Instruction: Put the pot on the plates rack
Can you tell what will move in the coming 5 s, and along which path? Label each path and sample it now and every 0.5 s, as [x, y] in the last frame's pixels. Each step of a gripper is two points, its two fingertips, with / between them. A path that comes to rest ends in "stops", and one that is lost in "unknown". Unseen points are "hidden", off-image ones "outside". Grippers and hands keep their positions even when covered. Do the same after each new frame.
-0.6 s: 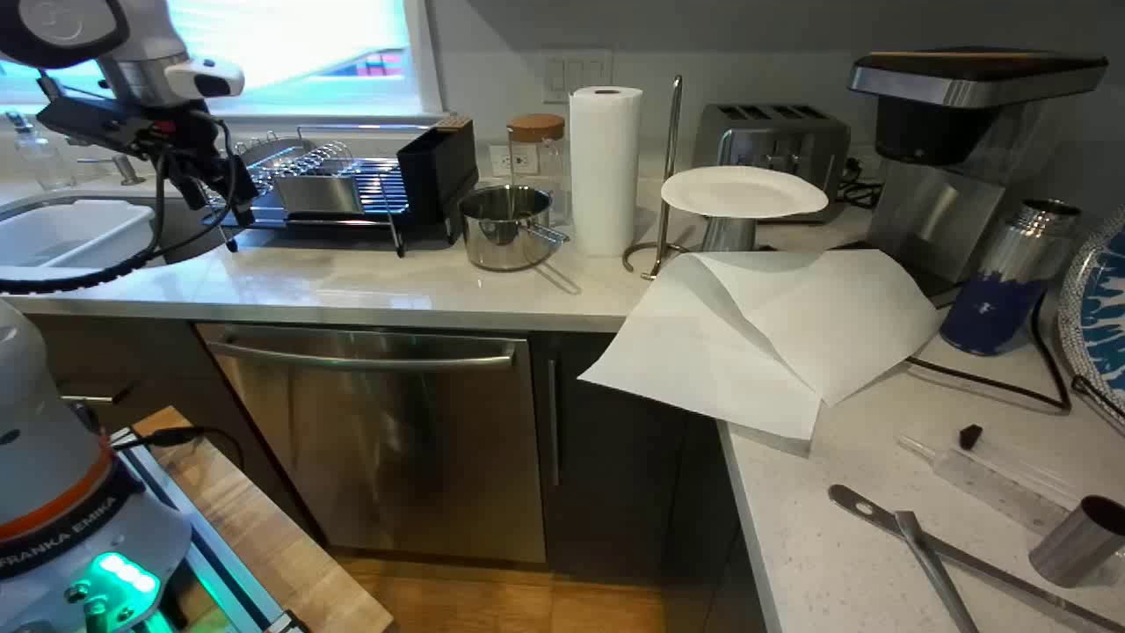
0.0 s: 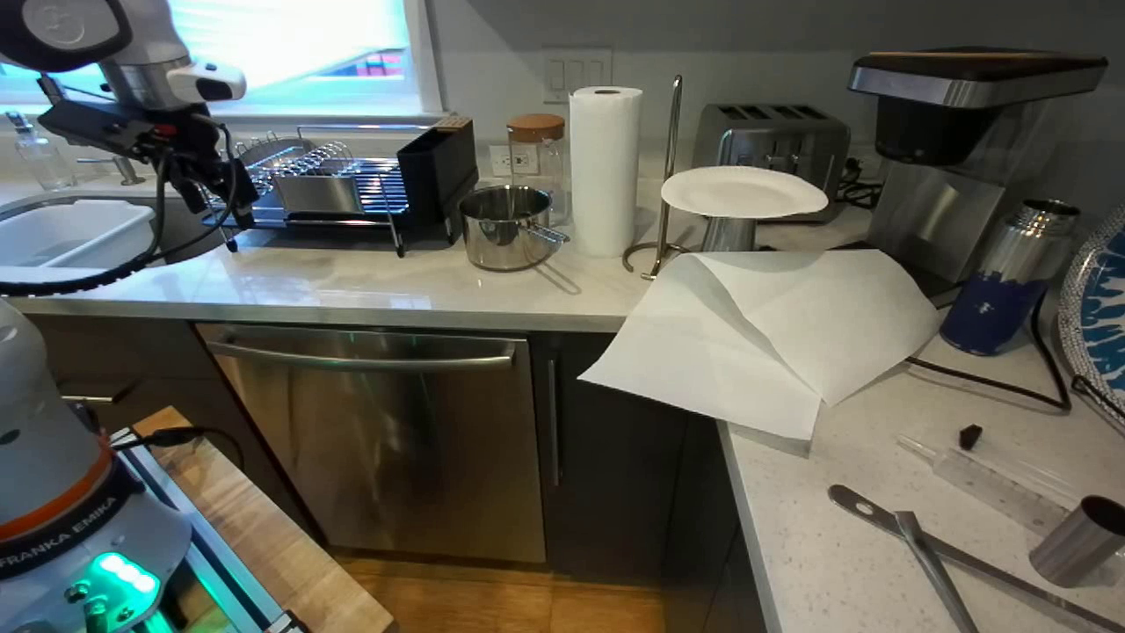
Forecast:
gripper: [249, 227]/[204, 213] [288, 181]/[244, 170] [338, 150]/[301, 136] [377, 156]/[347, 137] [379, 154]/[354, 133] [394, 154]/[392, 129] [394, 170]/[413, 142] [400, 194]/[434, 168] [428, 224]/[463, 197] [448, 237]/[480, 210] [464, 241]/[480, 227]

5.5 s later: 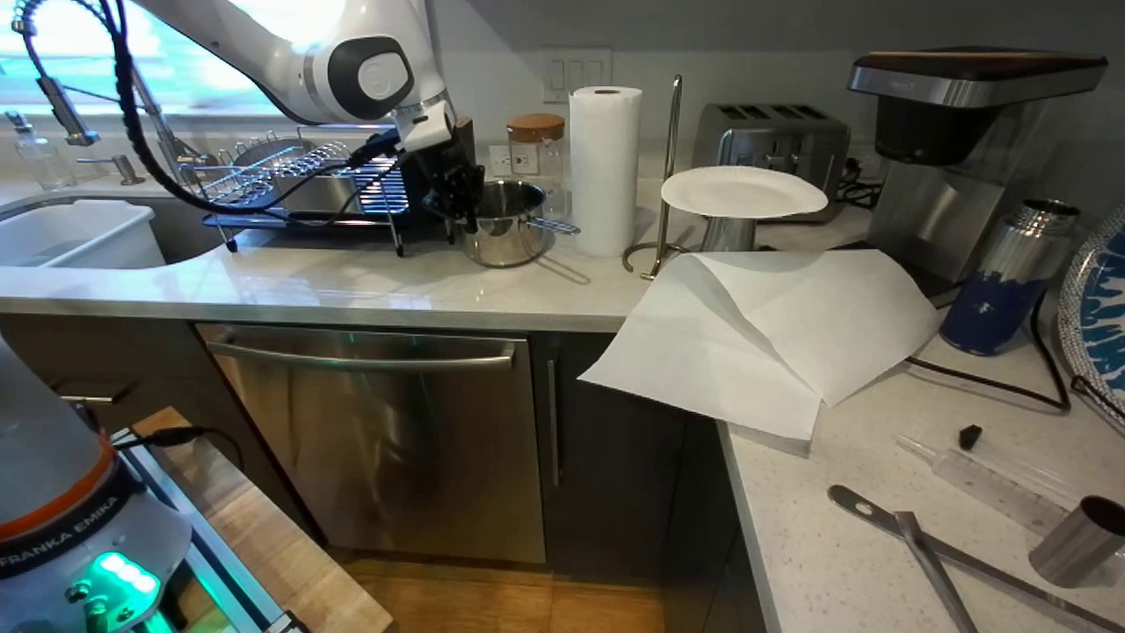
stainless steel pot: [504, 223] [499, 215] [472, 168] [412, 90] [345, 62] [326, 83] [332, 109] [340, 135] [346, 155] stops
gripper: [471, 232]/[474, 229] [467, 223]/[469, 221] [435, 174]/[438, 172] [373, 92]/[376, 90] [314, 65]/[316, 63] [295, 87]/[296, 85] [299, 103]/[300, 101] [306, 137]/[308, 135] [311, 152]/[314, 151] [314, 152]/[322, 146] [292, 131]/[318, 111]

